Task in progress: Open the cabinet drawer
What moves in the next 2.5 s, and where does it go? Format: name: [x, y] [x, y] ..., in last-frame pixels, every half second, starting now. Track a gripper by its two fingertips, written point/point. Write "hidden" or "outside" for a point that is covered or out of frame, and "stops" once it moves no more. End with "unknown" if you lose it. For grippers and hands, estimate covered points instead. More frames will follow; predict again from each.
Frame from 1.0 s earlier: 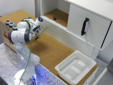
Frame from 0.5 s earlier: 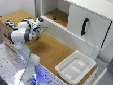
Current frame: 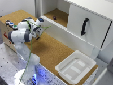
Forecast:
wooden drawer with black handle: hidden [29, 34] [31, 35] [32, 37] [34, 38] [34, 38]
gripper: [35, 33]/[34, 32] [37, 34]/[36, 33] [40, 36]/[39, 35] [42, 37]/[41, 36] [44, 38]/[43, 37] [48, 39]/[44, 35]

